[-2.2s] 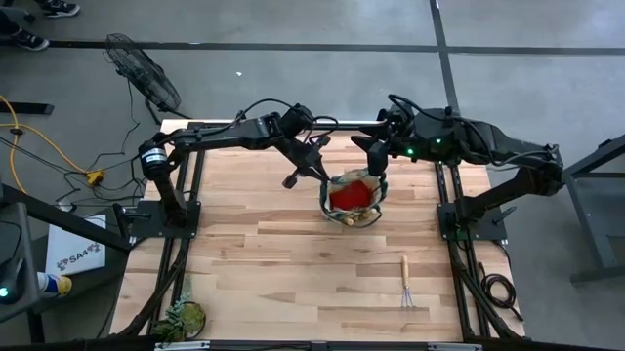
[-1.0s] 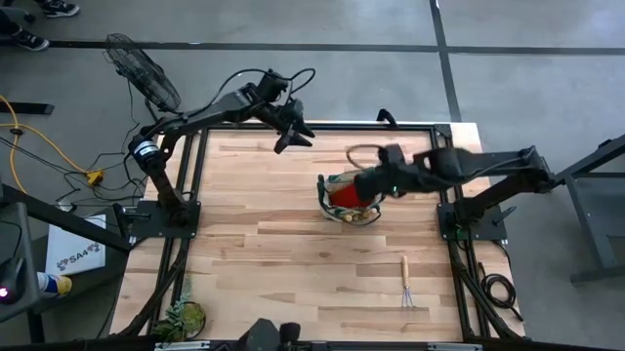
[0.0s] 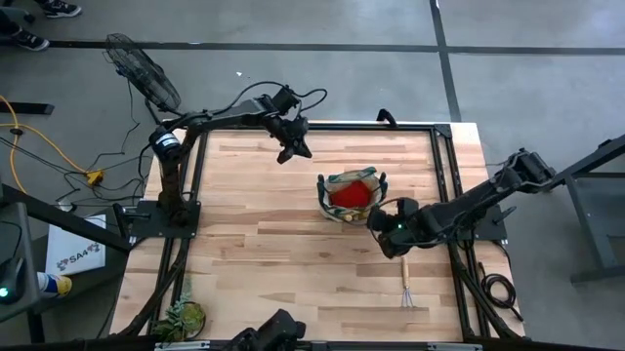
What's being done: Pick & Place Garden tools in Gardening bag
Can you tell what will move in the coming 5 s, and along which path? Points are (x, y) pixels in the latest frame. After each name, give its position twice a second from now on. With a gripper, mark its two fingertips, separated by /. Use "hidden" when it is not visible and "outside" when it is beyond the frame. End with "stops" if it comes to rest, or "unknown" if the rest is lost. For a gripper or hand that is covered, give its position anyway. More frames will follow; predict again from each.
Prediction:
robot's left gripper: (311, 156)/(311, 156) (314, 169)/(314, 169) (317, 182)/(317, 182) (314, 184)/(314, 184) (313, 196)/(313, 196) (312, 202)/(312, 202) (318, 175)/(318, 175) (325, 182)/(325, 182) (325, 194)/(325, 194) (335, 208)/(335, 208) (326, 198)/(326, 198)
robot's right gripper: (383, 225)/(383, 225) (384, 211)/(384, 211) (385, 203)/(385, 203) (382, 195)/(382, 195) (379, 185)/(379, 185) (378, 179)/(378, 179) (378, 180)/(378, 180) (378, 178)/(378, 178) (373, 168)/(373, 168) (369, 158)/(369, 158) (374, 151)/(374, 151)

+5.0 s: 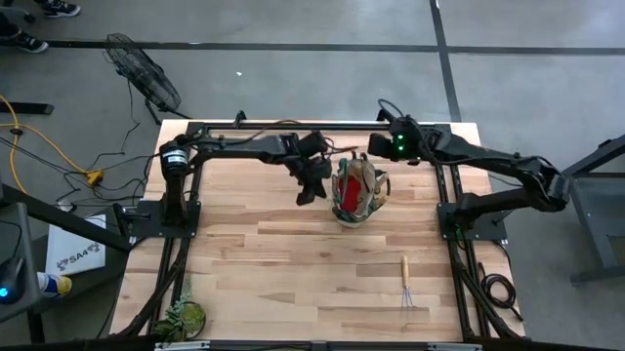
robot's left gripper: (326, 198)/(326, 198) (316, 162)/(316, 162) (327, 139)/(327, 139) (334, 144)/(334, 144) (339, 149)/(339, 149) (340, 152)/(340, 152) (340, 144)/(340, 144) (335, 149)/(335, 149) (330, 154)/(330, 154) stops
robot's right gripper: (374, 151)/(374, 151) (373, 166)/(373, 166) (363, 209)/(363, 209) (349, 238)/(349, 238) (341, 241)/(341, 241) (340, 236)/(340, 236) (347, 220)/(347, 220) (351, 218)/(353, 213) (359, 220)/(360, 211) (358, 223)/(358, 212) (364, 224)/(364, 218)

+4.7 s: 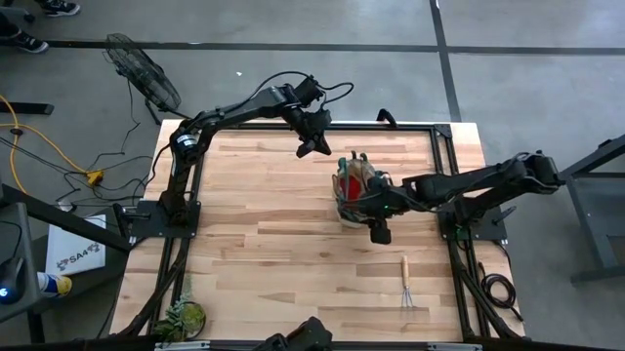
canvas gardening bag with green trim: (359, 191) (372, 200) (383, 206) (393, 203) (393, 199) (396, 192) stops
robot's right gripper: (358, 224)/(358, 213) (371, 226)/(371, 225) (407, 225)/(407, 225) (419, 216)/(419, 216) (424, 209)/(424, 209) (428, 191)/(428, 191) (428, 192)/(427, 192) (429, 197)/(426, 186) (431, 197)/(429, 185) (435, 192)/(434, 179) (430, 184)/(438, 174)

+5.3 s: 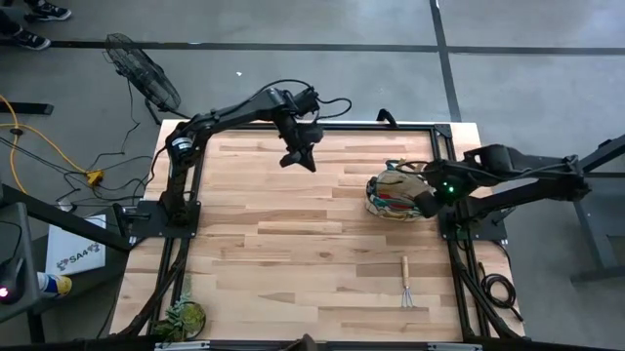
small wooden-handled rake: (406, 282) (406, 282) hidden hidden hidden hidden (400, 281) (384, 260) (364, 234) (344, 209) (343, 186)
robot's left gripper: (315, 170)/(315, 170) (302, 180)/(302, 180) (297, 198)/(297, 198) (292, 202)/(292, 202) (292, 203)/(292, 203) (291, 203)/(291, 203) (291, 203)/(291, 203) (292, 203)/(292, 203) (305, 189)/(305, 189) (308, 164)/(308, 164) (313, 147)/(303, 157)
robot's right gripper: (422, 208)/(432, 203) (409, 235)/(419, 232) (408, 275)/(421, 275) (403, 288)/(417, 288) (399, 285)/(412, 286) (399, 282)/(412, 282) (400, 279)/(403, 279) (385, 275)/(388, 274) (365, 252)/(366, 250) (342, 214)/(342, 211) (340, 189)/(338, 186)

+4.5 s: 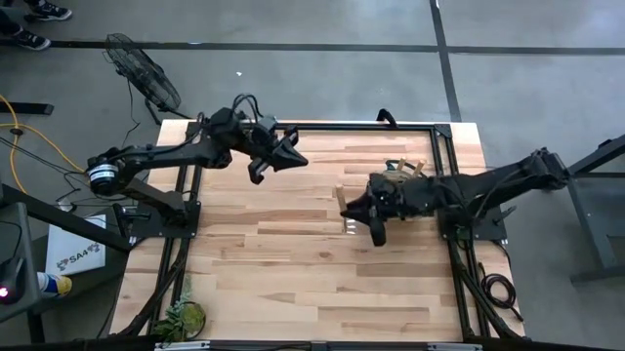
small wooden-handled rake: (344, 209) (343, 186) (344, 179) (342, 177) (339, 181) (337, 182) (339, 181) (341, 177) (341, 174) stops
robot's left gripper: (308, 164)/(308, 164) (313, 147)/(303, 157) (343, 143)/(333, 154) (350, 152)/(339, 163) (351, 165)/(340, 176) (349, 173)/(346, 176) (351, 173)/(348, 176) (356, 163)/(355, 167) (358, 156)/(357, 160) stops
robot's right gripper: (342, 214)/(342, 211) (340, 189)/(338, 186) (342, 186)/(340, 183) (340, 183)/(338, 180) (336, 184)/(335, 181) (336, 184)/(334, 181) (336, 189)/(334, 184) (347, 176)/(346, 171) (346, 173)/(347, 163) (332, 170)/(336, 157) (331, 165)/(335, 155)

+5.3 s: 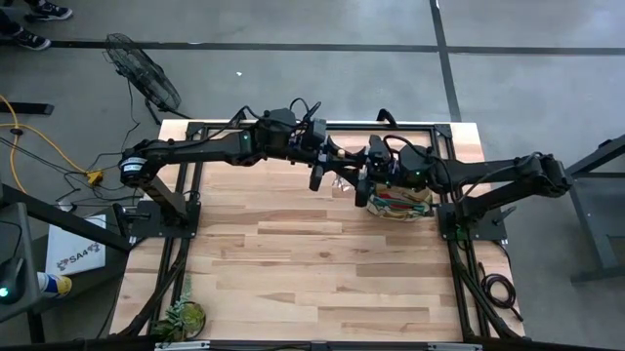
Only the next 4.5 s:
small wooden-handled rake: (342, 171) (342, 172) (344, 174) (360, 178) (377, 201) (391, 218) (394, 212) (389, 203) stops
robot's left gripper: (355, 160)/(355, 164) (355, 162)/(355, 165) (354, 161)/(354, 170) (350, 159)/(350, 171) (342, 158)/(341, 171) (338, 164)/(337, 176) stops
robot's right gripper: (332, 165)/(335, 156) (332, 164)/(334, 160) (333, 166)/(334, 163) (354, 168)/(355, 165) (378, 200)/(379, 196) (382, 218)/(383, 215) (384, 210)/(385, 206) (381, 203)/(382, 199) stops

